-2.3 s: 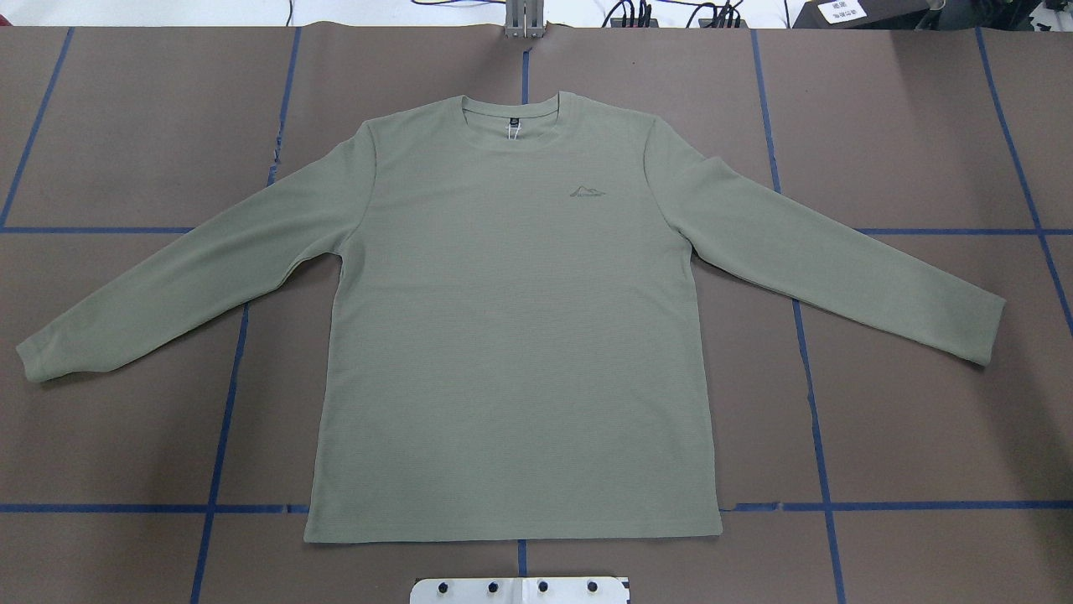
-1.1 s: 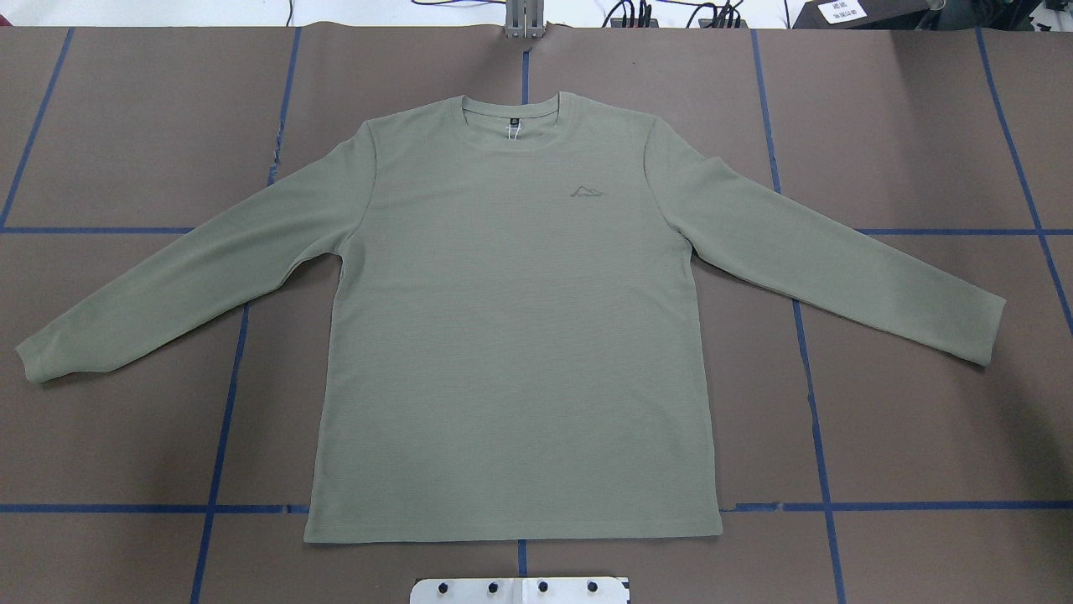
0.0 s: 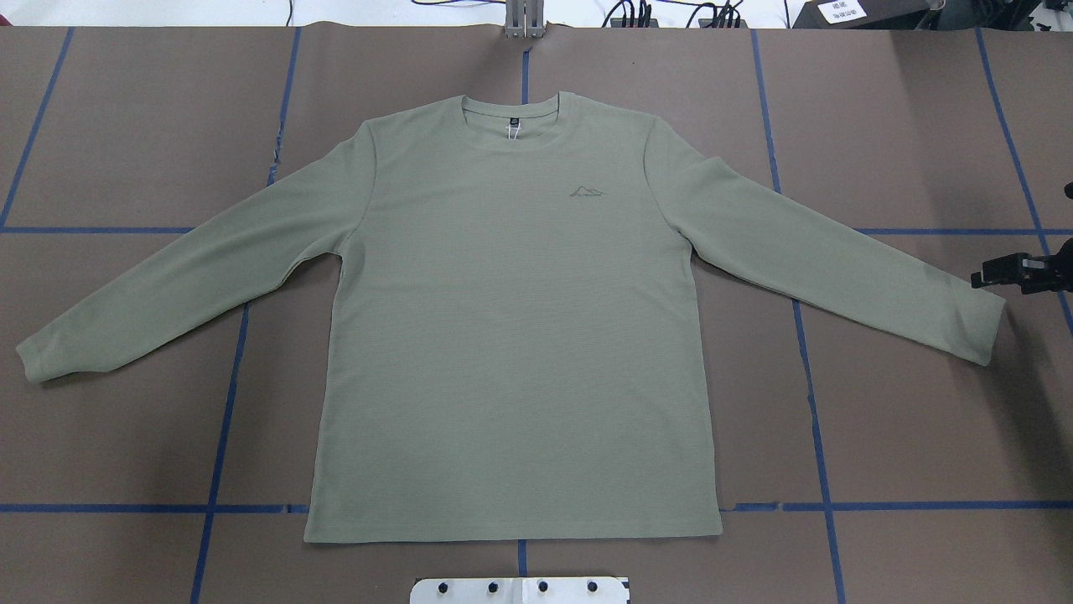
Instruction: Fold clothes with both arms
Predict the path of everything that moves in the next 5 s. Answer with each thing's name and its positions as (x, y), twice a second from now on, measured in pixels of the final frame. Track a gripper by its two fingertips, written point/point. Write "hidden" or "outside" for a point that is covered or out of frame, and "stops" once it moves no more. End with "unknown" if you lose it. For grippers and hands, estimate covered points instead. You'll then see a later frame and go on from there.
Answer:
green long-sleeve shirt: (513, 317) (513, 317) (513, 317) (513, 317) (508, 317) (498, 317) (488, 317) (481, 319) (476, 321) stops
robot's right gripper: (973, 281)/(1019, 287) (971, 290)/(1017, 295) (968, 296)/(1001, 299) (973, 291)/(975, 292) (970, 279)/(972, 279) (934, 219)/(937, 219) (788, 151)/(791, 151) (610, 78)/(612, 78) (485, 136)/(487, 136) (436, 173)/(438, 173) (407, 161)/(417, 162)

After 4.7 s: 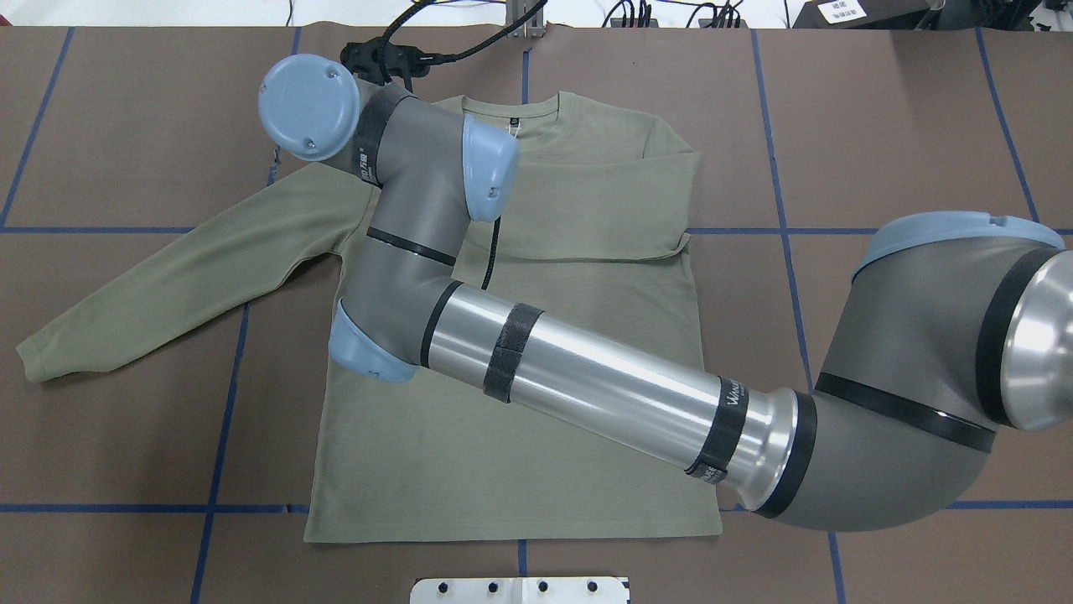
robot's left gripper: outside outside outside outside outside outside/(20, 298) outside/(35, 326) (4, 339)/(38, 343) (8, 340)/(41, 344) (12, 343)/(44, 346) (18, 345)/(45, 348)
robot's right gripper: (421, 168)/(424, 169) (386, 151)/(424, 154) (403, 106)/(469, 111) (553, 59)/(620, 57) (717, 65)/(783, 63) (791, 90)/(858, 86) (797, 93)/(864, 89) stops

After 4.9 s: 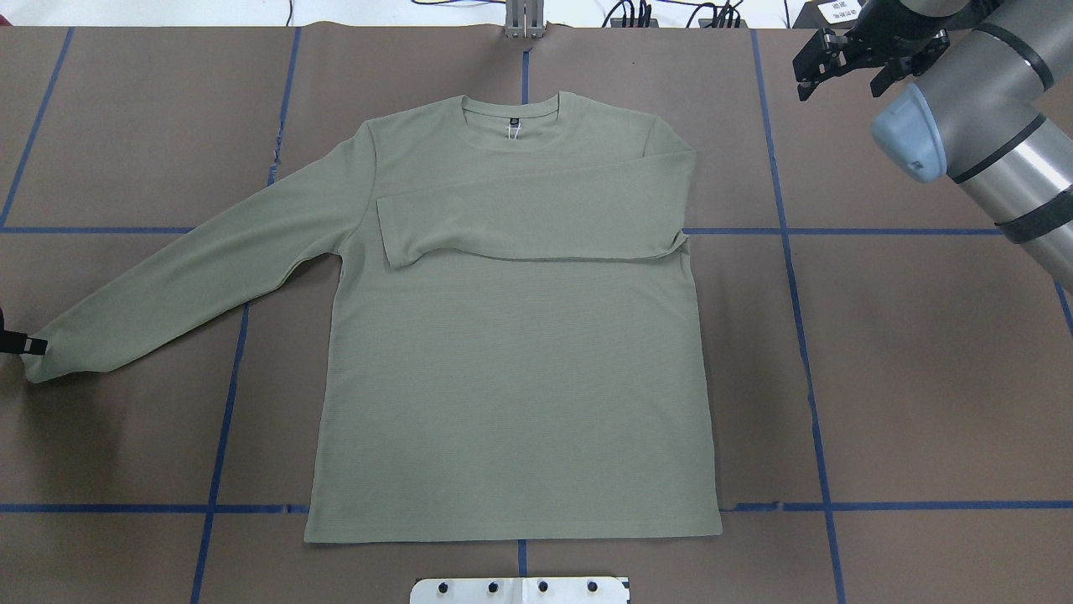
green long-sleeve shirt: (473, 322) (473, 322) (473, 322) (473, 322) (478, 322) (494, 320) (507, 320) (514, 324) stops
robot's left gripper: (17, 345)/(45, 348) (20, 347)/(47, 350) (35, 347)/(40, 348) (53, 346)/(54, 346) (110, 303)/(112, 303) (259, 182)/(262, 182) (466, 118)/(468, 117) (585, 180)/(587, 180) (632, 218)/(633, 217) (631, 222)/(660, 212) (564, 220)/(625, 208)
robot's right gripper: (802, 96)/(868, 92) (802, 97)/(869, 93) (802, 97)/(869, 94) (802, 97)/(869, 94) (803, 98)/(869, 94) (808, 95)/(875, 92) (871, 87)/(939, 80) (927, 95)/(992, 87) (936, 102)/(1002, 94) (932, 102)/(997, 94) (910, 113)/(975, 106)

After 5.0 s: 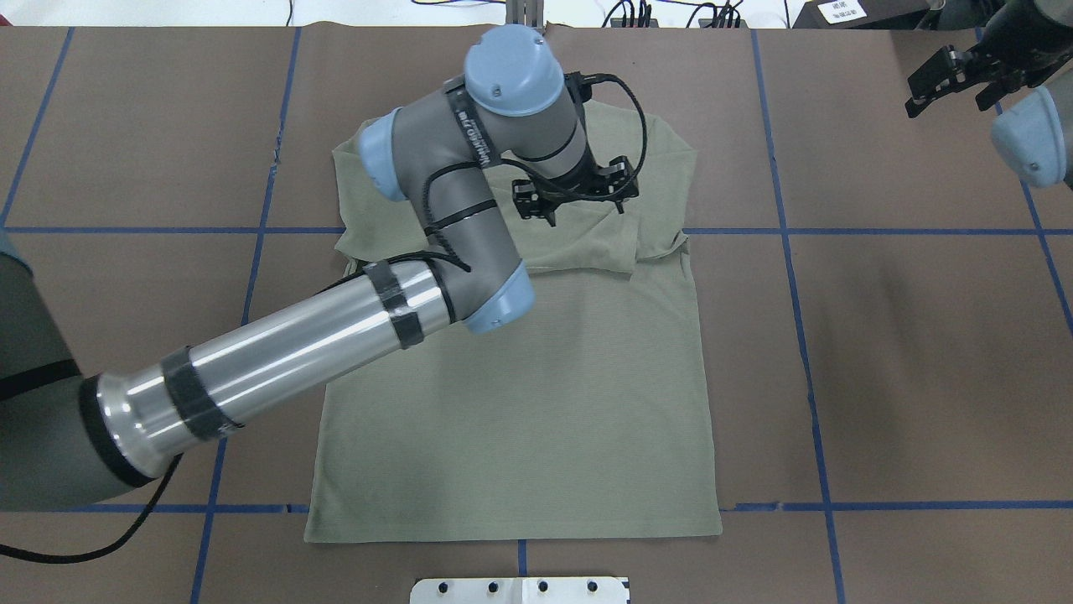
robot's left gripper: (562, 220)/(623, 208) (440, 259)/(501, 254) (344, 324)/(405, 322) (312, 423)/(373, 416) (306, 498)/(358, 482) (306, 524)/(358, 508) (309, 536)/(358, 522) (313, 537)/(358, 523) (332, 534)/(355, 526) (347, 531)/(348, 531) (341, 529)/(347, 527)
robot's right gripper: (909, 114)/(974, 107) (823, 205)/(892, 210) (756, 333)/(821, 352) (731, 429)/(793, 454) (725, 436)/(786, 462) stops

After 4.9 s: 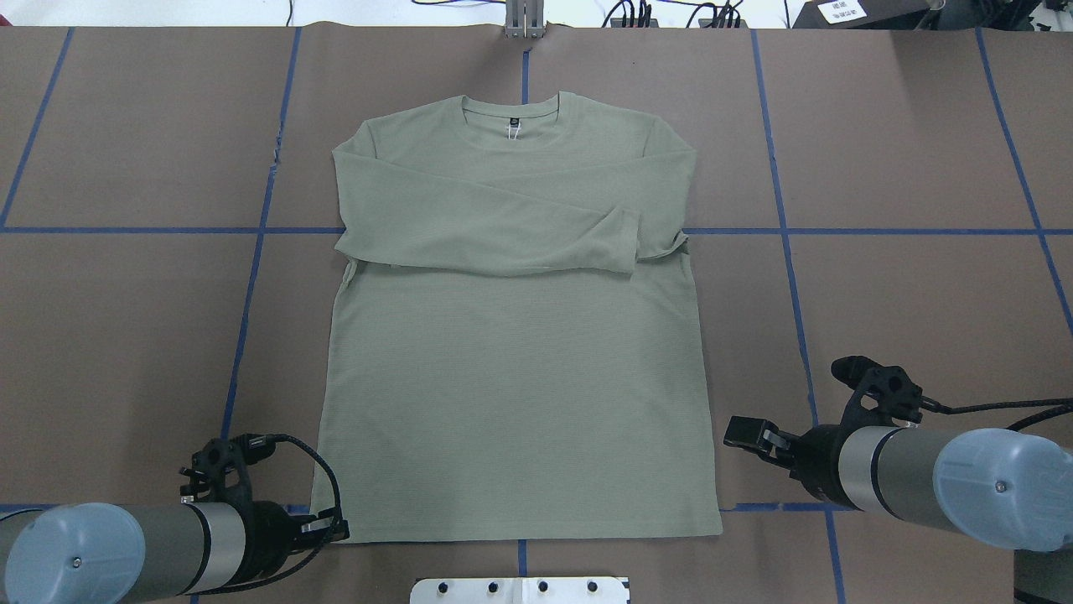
robot's left gripper: (345, 529)/(346, 528) (312, 537)/(350, 526) (309, 539)/(346, 528) (306, 539)/(343, 528) (306, 539)/(342, 529) (320, 536)/(333, 532) (335, 530)/(337, 529) (347, 500)/(348, 500) (345, 483)/(347, 482) stops
robot's right gripper: (728, 437)/(788, 467) (727, 437)/(788, 467) (727, 437)/(788, 467) (727, 437)/(787, 467) (727, 437)/(787, 467) (727, 437)/(788, 467) (729, 437)/(788, 470) (729, 448)/(785, 490) (684, 481)/(737, 522) (679, 496)/(726, 530) (683, 504)/(727, 535)

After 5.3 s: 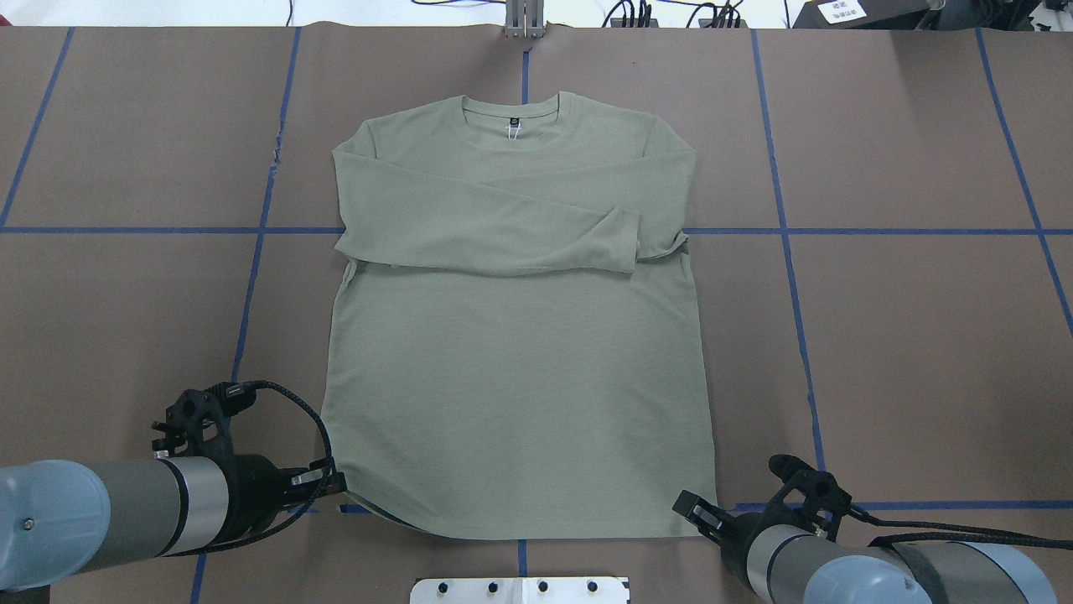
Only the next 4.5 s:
green long-sleeve shirt: (520, 320) (520, 320) (520, 320) (523, 335) (528, 368) (534, 329) (526, 266) (524, 261) stops
robot's left gripper: (341, 481)/(343, 480) (341, 481)/(343, 480) (342, 482)/(343, 481) (327, 510)/(329, 509) (309, 515)/(311, 514) (360, 322)/(362, 322) (330, 182)/(332, 182) (347, 164)/(348, 163) (350, 182)/(351, 182) (351, 186)/(353, 186)
robot's right gripper: (685, 507)/(727, 536) (686, 510)/(720, 533) (703, 515)/(706, 516) (745, 521)/(747, 523) (776, 502)/(779, 504) (738, 359)/(741, 361) (711, 216)/(714, 217) (674, 153)/(677, 154) (674, 144)/(676, 145) (681, 152)/(684, 153)

